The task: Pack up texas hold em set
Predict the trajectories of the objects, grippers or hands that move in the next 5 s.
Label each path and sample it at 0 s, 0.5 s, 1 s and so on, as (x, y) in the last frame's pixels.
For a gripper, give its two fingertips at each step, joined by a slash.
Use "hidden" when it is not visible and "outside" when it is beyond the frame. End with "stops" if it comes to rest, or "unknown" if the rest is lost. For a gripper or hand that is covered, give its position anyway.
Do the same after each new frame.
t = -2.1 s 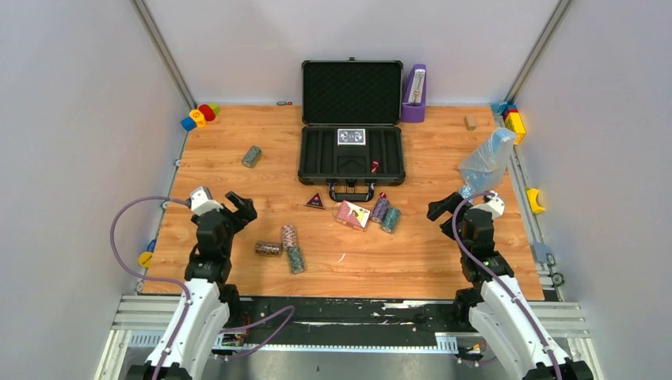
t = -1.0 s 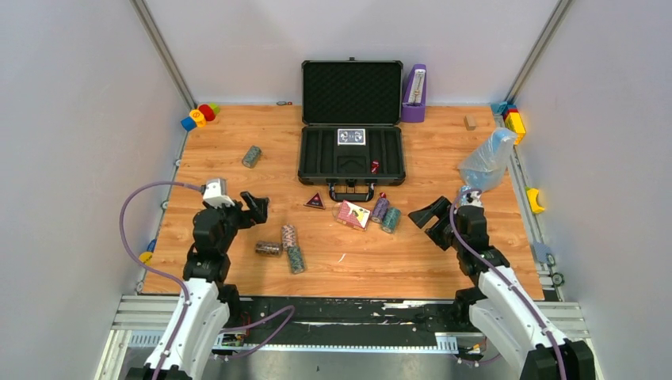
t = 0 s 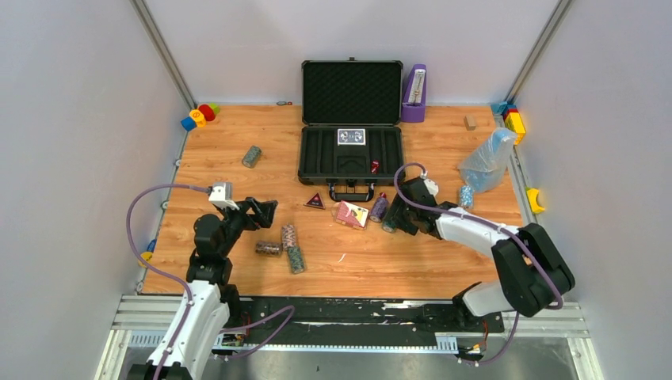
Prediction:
green chip stack: (391, 220) (404, 215) hidden (390, 146) (390, 142) (392, 144) (391, 141) stops
robot's right gripper: (385, 217)/(397, 224) (397, 209)/(409, 213) (384, 161)/(397, 161) (387, 144)/(399, 142) (379, 130)/(407, 127) (396, 139)/(400, 139) (398, 152)/(398, 152) (390, 147)/(396, 147) (390, 142)/(419, 151) (370, 197)/(395, 208) (374, 210)/(393, 219)

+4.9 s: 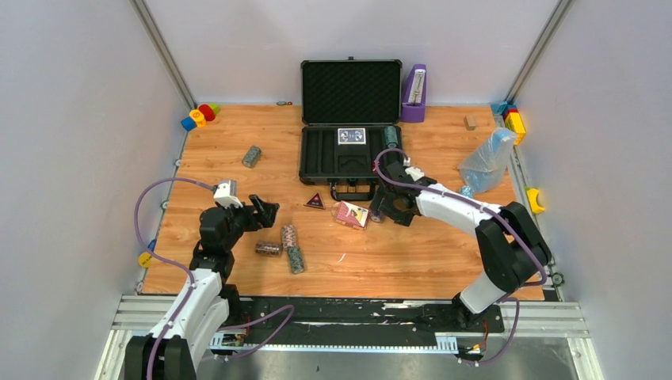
purple chip stack: (379, 210) (382, 211) (385, 204) (384, 202) (386, 215) (385, 215) (384, 214) (384, 211) hidden (380, 149) (380, 141)
robot's right gripper: (375, 210)/(394, 219) (376, 212)/(388, 216) (383, 194)/(396, 195) (384, 195)/(396, 195) (376, 209)/(403, 207) (381, 221)/(401, 219) (379, 210)/(391, 209) (379, 206)/(392, 205) (378, 153)/(391, 152) (377, 144)/(389, 143) (377, 132)/(388, 132)

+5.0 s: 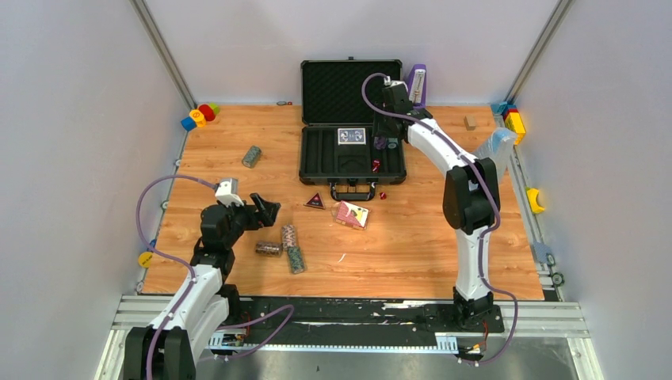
robot's right gripper: (377, 132)/(388, 132) (372, 135)/(384, 136) (374, 148)/(386, 149) (370, 132)/(386, 133) (375, 143)/(390, 144) (385, 162)/(386, 162) (376, 142)/(376, 142) (375, 143)/(378, 143) (378, 148)/(378, 148) (375, 143)/(376, 143) (359, 165)/(367, 165)

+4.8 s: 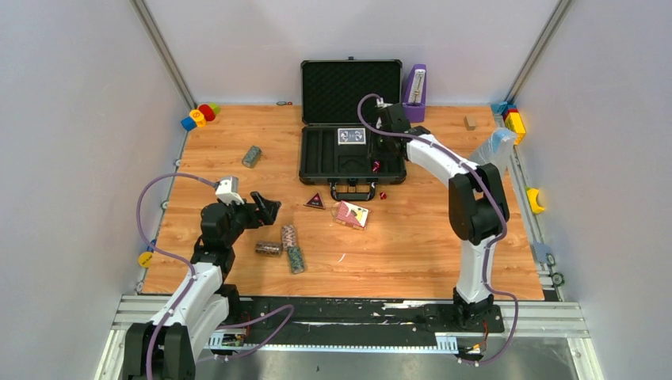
red card deck: (352, 215) (352, 215) (353, 215) (354, 215) (354, 213) hidden hidden (354, 161) stops
robot's right gripper: (366, 155)/(373, 156) (345, 196)/(372, 189) (338, 222)/(357, 202) (342, 224)/(354, 208) (339, 196)/(352, 181) (334, 160)/(345, 141) (341, 167)/(346, 149) (349, 170)/(351, 151) (348, 175)/(352, 149) (328, 137)/(345, 125) (338, 150)/(347, 147)

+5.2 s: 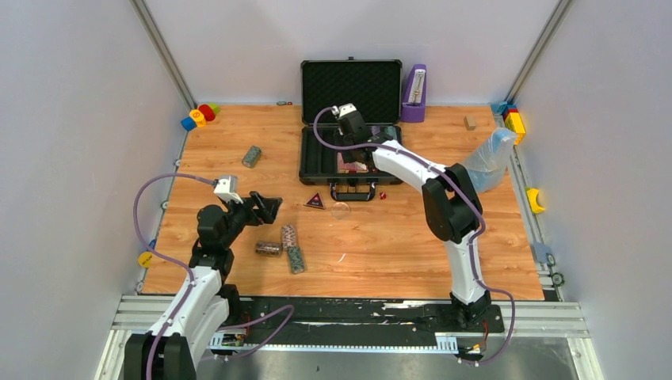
robot's left gripper: (257, 198)/(280, 198) (257, 197)/(279, 197) (257, 197)/(280, 198) (257, 197)/(280, 198) (257, 197)/(280, 198) (257, 197)/(280, 198) (266, 202)/(289, 199) (284, 174)/(306, 169) (290, 163)/(310, 158) (297, 164)/(310, 161) (298, 167)/(298, 167)
robot's right gripper: (347, 154)/(352, 153) (342, 156)/(349, 154) (344, 157)/(347, 156) (345, 156)/(349, 155) (341, 162)/(344, 161) (340, 165)/(350, 162) (389, 167)/(406, 166) (387, 193)/(403, 193) (378, 196)/(387, 196) (381, 190)/(385, 190) (377, 172)/(381, 172)

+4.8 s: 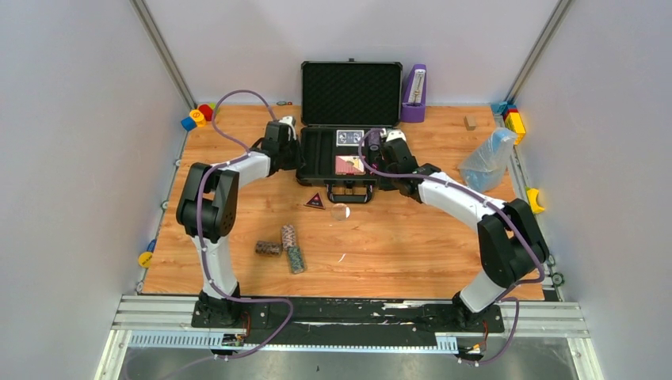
black poker case: (351, 127) (340, 137) stops
green chip stack: (390, 139) hidden hidden (380, 155) stops
purple chip stack: (374, 139) (363, 148) hidden (364, 154) stops
red card deck: (350, 165) (340, 176) (336, 184) stops
blue card deck: (350, 138) (340, 148) (336, 155) stops
triangular all-in marker: (314, 202) (311, 210) (307, 219) stops
clear round dealer button: (340, 212) (337, 225) (337, 234) (337, 234) (337, 234) (337, 234) hidden (337, 234) (339, 234) (343, 231) (359, 209)
robot's left gripper: (302, 163)/(302, 163) (293, 176)/(293, 176) (288, 185)/(288, 185) (291, 178)/(291, 178) (284, 184)/(297, 184) (261, 201)/(287, 200) (258, 215)/(284, 214) (257, 213)/(282, 212) (257, 213)/(282, 212) (261, 212)/(285, 208) (275, 197)/(286, 188)
robot's right gripper: (381, 180)/(385, 180) (368, 165)/(372, 164) (353, 173)/(368, 170) (351, 206)/(380, 198) (359, 219)/(388, 212) (351, 236)/(381, 230) (327, 245)/(356, 236) (324, 241)/(348, 234) (328, 234)/(349, 230) (334, 231)/(351, 228) (356, 201)/(375, 201)

